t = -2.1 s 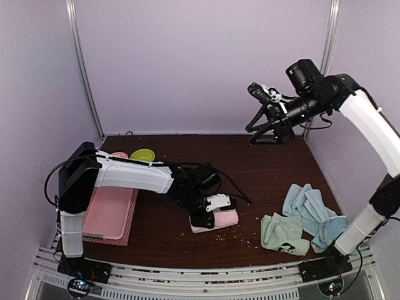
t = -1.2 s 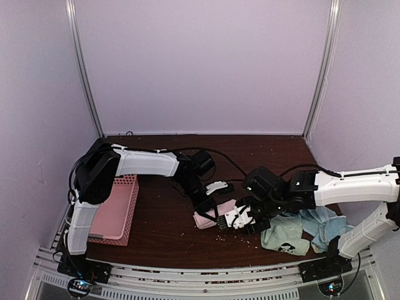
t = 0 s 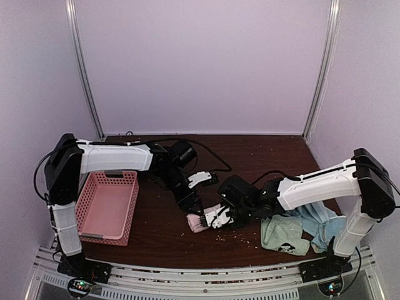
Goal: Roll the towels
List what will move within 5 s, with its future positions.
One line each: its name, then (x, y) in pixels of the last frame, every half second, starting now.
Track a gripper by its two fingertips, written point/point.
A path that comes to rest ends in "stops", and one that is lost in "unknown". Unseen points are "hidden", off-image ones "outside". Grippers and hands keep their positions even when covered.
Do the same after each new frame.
pink towel: (209, 217) (204, 224) (202, 219) (202, 219) (202, 218) (202, 217) (200, 214) (181, 193) (145, 167) (119, 171) (116, 185)
robot's left gripper: (198, 205)/(202, 215) (172, 179)/(181, 194) (193, 186)/(198, 206) (200, 213)/(202, 233) (198, 209)/(199, 228) (200, 210)/(201, 224) (201, 212)/(201, 219) (184, 187)/(185, 195) (128, 164)/(130, 171) (110, 168)/(112, 175) (109, 183)/(110, 190)
robot's right gripper: (223, 217)/(222, 214) (220, 221)/(219, 219) (213, 217)/(213, 215) (213, 217)/(213, 215) (213, 217)/(213, 215) (213, 216)/(213, 214) (217, 209)/(215, 201) (244, 182)/(242, 173) (244, 193)/(240, 185) (246, 196)/(241, 188) (248, 199)/(242, 191)

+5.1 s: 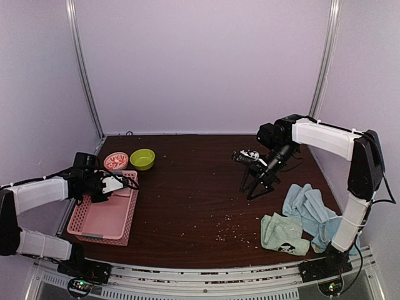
pink towel: (116, 188) (115, 184) (114, 180) (114, 185) (114, 185) (113, 185) (112, 184) (112, 183) (112, 183) hidden hidden
pink plastic basket: (105, 209) (108, 204) (110, 202) (110, 202) (112, 199) stops
robot's left gripper: (110, 185)/(111, 191) (112, 178)/(113, 185) (110, 174)/(111, 183) (109, 182)/(111, 190) (111, 173)/(113, 183) (108, 171)/(111, 185) (107, 158)/(111, 175) (117, 158)/(117, 158) (128, 179)/(129, 179) (193, 168)/(194, 169) (214, 178)/(229, 190)
robot's right gripper: (248, 199)/(242, 191) (248, 198)/(241, 191) (248, 198)/(241, 191) (248, 199)/(241, 192) (248, 199)/(241, 192) (247, 200)/(240, 193) (247, 201)/(240, 193) (246, 202)/(239, 195) (246, 194)/(242, 187) (281, 168)/(293, 157) (285, 202)/(287, 194)

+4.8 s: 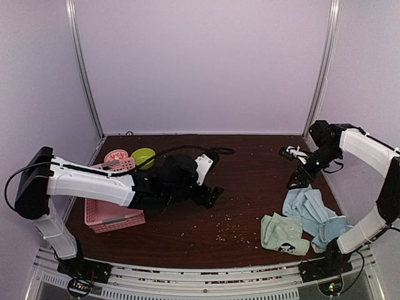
green panda towel: (283, 235) (283, 235) (283, 235) (283, 235) (281, 232) (258, 179) (227, 142) (220, 197) (219, 197) (220, 195) (240, 180)
robot's left gripper: (202, 173)/(223, 190) (220, 191)/(231, 200) (183, 213)/(194, 219) (149, 216)/(162, 219) (164, 212)/(178, 216) (172, 184)/(190, 190) (165, 162)/(184, 169) (157, 160)/(173, 162) (167, 168)/(180, 170) (167, 169)/(180, 171) (165, 161)/(175, 162)
robot's right gripper: (287, 188)/(292, 179) (279, 223)/(279, 214) (275, 221)/(276, 214) (274, 218)/(276, 210) (272, 217)/(272, 217) (250, 103)/(250, 102) (266, 157)/(266, 156) (269, 190)/(272, 181) (249, 209)/(252, 201) (244, 202)/(244, 202) (275, 158)/(275, 157)

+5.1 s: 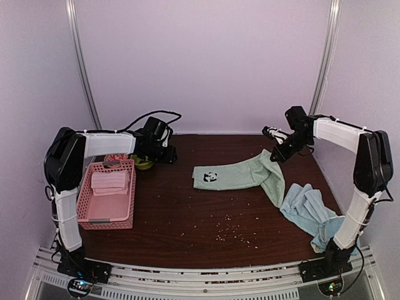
green panda towel: (245, 176) (246, 178) (244, 177) (238, 175) (236, 183) (234, 191) (234, 191) (234, 191) (234, 188) (234, 186) (230, 160)
robot's left gripper: (168, 159)/(177, 159) (188, 166)/(194, 166) (197, 169)/(199, 169) (190, 141)/(190, 141) (165, 144)/(170, 146) (153, 170)/(162, 173) (155, 175)/(164, 176) (156, 181)/(165, 182) (161, 185)/(169, 186) (166, 188)/(172, 188) (171, 176)/(172, 176)
robot's right gripper: (272, 159)/(272, 159) (270, 163)/(270, 163) (269, 165)/(269, 165) (271, 141)/(272, 141) (276, 157)/(278, 153) (276, 177)/(280, 171) (271, 167)/(278, 163) (273, 171)/(273, 171) (269, 152)/(269, 152) (268, 155)/(268, 155) (267, 150)/(267, 150)

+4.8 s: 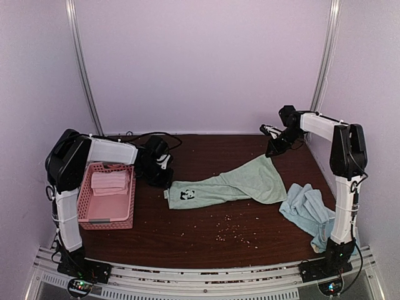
green panda towel: (234, 186) (225, 130) (211, 137) (216, 178) (217, 189) (216, 179) (216, 175) (215, 171) (215, 174) (216, 179) (217, 182)
robot's left gripper: (170, 187)/(171, 187) (155, 122)/(155, 122) (126, 114)/(127, 114) (133, 140)/(133, 140) (156, 166)/(156, 166) (158, 153)/(159, 153) (158, 154)/(158, 154) (156, 151)/(156, 151) (156, 152)/(157, 152) (158, 167)/(158, 167) (158, 174)/(159, 174)
robot's right gripper: (267, 155)/(268, 155) (278, 112)/(278, 112) (290, 109)/(290, 109) (296, 139)/(296, 139) (272, 161)/(272, 161) (270, 151)/(271, 151) (270, 150)/(270, 150) (270, 139)/(270, 139) (270, 149)/(270, 149) (273, 159)/(273, 159) (275, 164)/(275, 164)

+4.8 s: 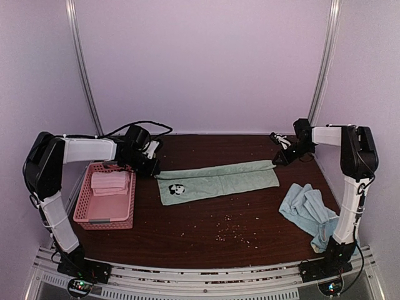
robot's left gripper: (158, 172)/(158, 172) (158, 178)/(158, 179) (159, 182)/(159, 182) (163, 187)/(163, 187) (163, 185)/(163, 185) (162, 192)/(162, 192) (157, 196)/(160, 198) (170, 191)/(171, 192) (171, 198)/(171, 198) (167, 191)/(168, 191) (165, 182)/(165, 182)
robot's right gripper: (274, 162)/(274, 162) (276, 163)/(276, 163) (277, 169)/(278, 169) (281, 169)/(282, 169) (283, 171)/(283, 171) (284, 183)/(284, 183) (287, 190)/(288, 187) (280, 170)/(282, 169) (273, 172)/(275, 171) (271, 162)/(274, 161) (272, 136)/(279, 134)

